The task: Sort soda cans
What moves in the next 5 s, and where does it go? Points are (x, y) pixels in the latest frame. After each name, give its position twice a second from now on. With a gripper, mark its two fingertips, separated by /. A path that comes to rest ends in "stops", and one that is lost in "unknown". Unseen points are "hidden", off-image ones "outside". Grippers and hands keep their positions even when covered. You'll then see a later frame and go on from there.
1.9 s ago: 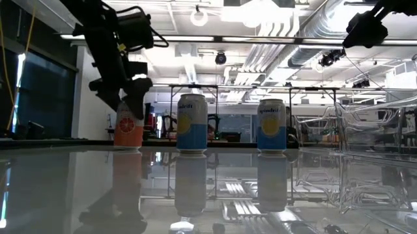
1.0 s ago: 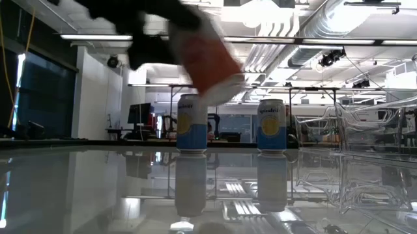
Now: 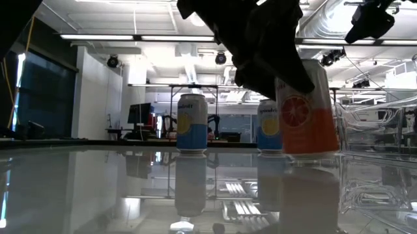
orange and white soda can: (306, 111) (296, 114) (294, 114) (291, 113) (296, 114) (294, 98) (335, 39) (410, 38) hidden hidden hidden
robot's left gripper: (290, 103)/(307, 91) (278, 92)/(294, 75) (206, 70)/(217, 62) (185, 88)/(197, 81) (189, 84)/(201, 77) (189, 84)/(201, 77) (190, 84)/(203, 77) (204, 74)/(217, 65) (204, 74)/(218, 65) (205, 73)/(219, 63) (207, 72)/(221, 62)
robot's right gripper: (373, 31)/(346, 62) (344, 65)/(322, 82) (297, 76)/(281, 94) (283, 98)/(272, 107) (288, 78)/(276, 90) (292, 126)/(277, 128) (321, 43)/(311, 57) (408, 41)/(400, 55) outside outside outside

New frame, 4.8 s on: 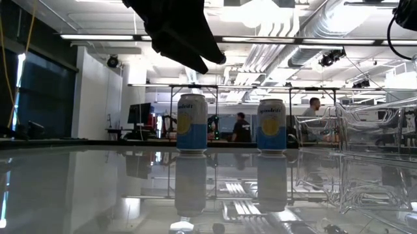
blue and white lemon soda can: (272, 126) (272, 126) (272, 126) (272, 126) (272, 126) (272, 126) (270, 126) (295, 110) (333, 91) (347, 104) (360, 117)
robot's left gripper: (207, 72)/(221, 62) (207, 72)/(221, 62) (195, 78)/(208, 76) (187, 65)/(192, 40) (175, 64)/(181, 45) (169, 71)/(175, 53) (168, 70)/(174, 53) (168, 70)/(174, 52) (169, 69)/(173, 53) stops
robot's right gripper: outside outside outside/(401, 17) outside/(392, 1) (270, 59)/(269, 69) (267, 112)/(266, 113) (262, 126)/(262, 126) (274, 93)/(275, 93) (329, 99)/(337, 99) (361, 123)/(369, 121) (362, 117)/(371, 115)

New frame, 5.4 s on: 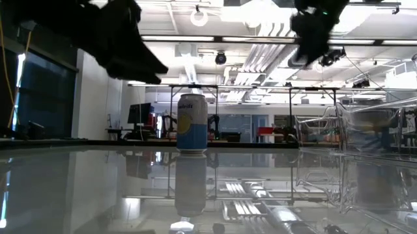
blue and white lemon soda can: (192, 124) (194, 123) (209, 125) (234, 138) (235, 138) (235, 138) (233, 138) (235, 138) (235, 136) (232, 125) (227, 107)
robot's left gripper: (162, 82)/(168, 72) (164, 105)/(170, 98) (189, 125)/(196, 121) (212, 114)/(220, 111) (230, 134)/(231, 133) (225, 144)/(228, 145) (216, 103)/(221, 98) (230, 96)/(233, 94) (229, 130)/(232, 127) (223, 149)/(225, 151) (228, 107)/(239, 101)
robot's right gripper: (297, 75)/(305, 81) (216, 76)/(217, 84) (197, 107)/(199, 114) (252, 112)/(255, 115) (277, 108)/(281, 117) (276, 106)/(277, 117) (272, 100)/(269, 113) (268, 94)/(265, 108) (286, 96)/(281, 107) (288, 106)/(283, 116) (283, 94)/(273, 106)

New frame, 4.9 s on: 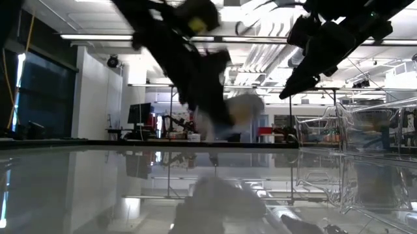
blue and white lemon soda can: (229, 116) (219, 72) (227, 53) (227, 58) (247, 70) (318, 67) (335, 101) (337, 115) (338, 121) stops
robot's left gripper: (222, 128)/(232, 128) (220, 88)/(234, 79) (229, 69)/(243, 62) (229, 74)/(243, 68) (223, 96)/(239, 91) (219, 104)/(236, 100) stops
robot's right gripper: (286, 104)/(279, 113) (249, 76)/(247, 94) (237, 49)/(231, 75) (226, 50)/(222, 68) (239, 67)/(239, 76) (307, 74)/(314, 72) (324, 107)/(332, 107) (322, 115)/(332, 116) (322, 129)/(332, 130) (324, 127)/(335, 128) (322, 126)/(333, 128)

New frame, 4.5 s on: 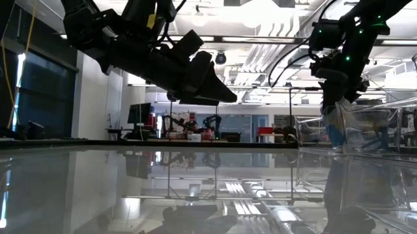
robot's left gripper: (220, 104)/(236, 100) (220, 104)/(236, 99) (222, 101)/(238, 95) (214, 57)/(226, 38) (168, 51)/(177, 30) (147, 67)/(155, 49) (142, 64)/(149, 46) (142, 65)/(145, 47) (129, 73)/(126, 59) (114, 76)/(93, 62) (108, 53)/(80, 33)
robot's right gripper: (324, 127)/(335, 128) (322, 126)/(333, 128) (320, 111)/(332, 112) (338, 34)/(343, 50) (336, 16)/(319, 43) (344, 35)/(322, 61) (343, 52)/(323, 72) (343, 68)/(323, 87) stops

